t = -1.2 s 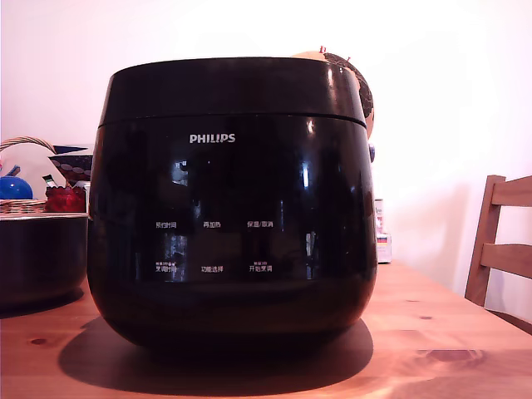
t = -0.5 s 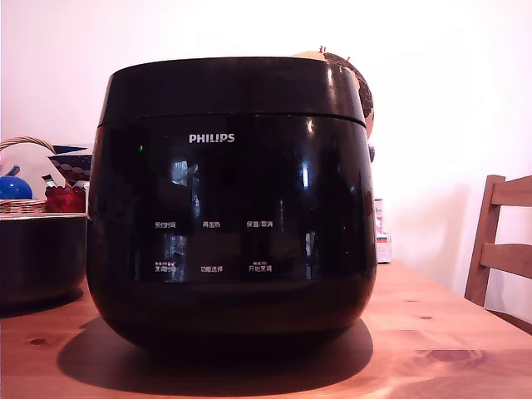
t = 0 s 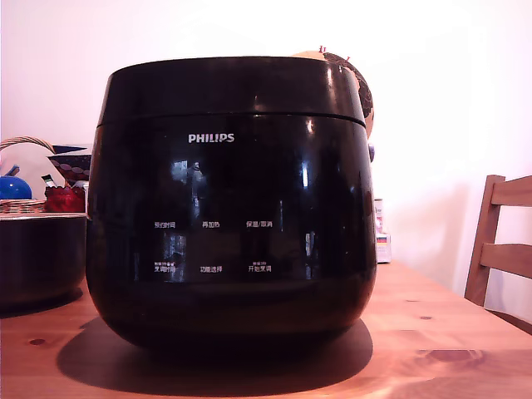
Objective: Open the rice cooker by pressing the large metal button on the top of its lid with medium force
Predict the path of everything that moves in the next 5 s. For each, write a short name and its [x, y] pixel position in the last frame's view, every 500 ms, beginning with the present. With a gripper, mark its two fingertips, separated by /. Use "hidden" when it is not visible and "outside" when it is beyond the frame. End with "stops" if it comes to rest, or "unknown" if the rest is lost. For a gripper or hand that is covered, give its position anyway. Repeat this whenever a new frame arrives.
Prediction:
black robot gripper: outside outside outside [225, 28]/[222, 38] [240, 57]/[237, 66] [241, 63]/[238, 70] [244, 65]/[241, 71] [248, 66]/[244, 73] [249, 66]/[245, 73] [250, 64]/[246, 71] [227, 63]/[223, 70]

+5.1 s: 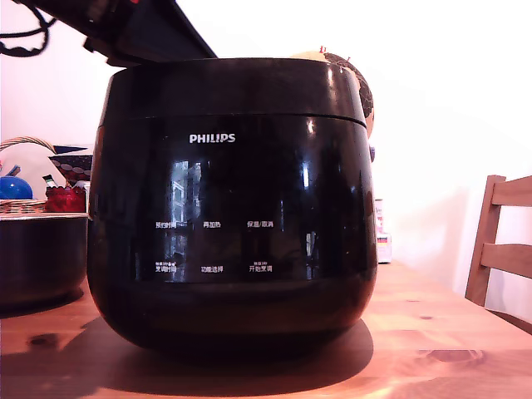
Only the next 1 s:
black rice cooker lid: [234, 90] [238, 69] [241, 48]

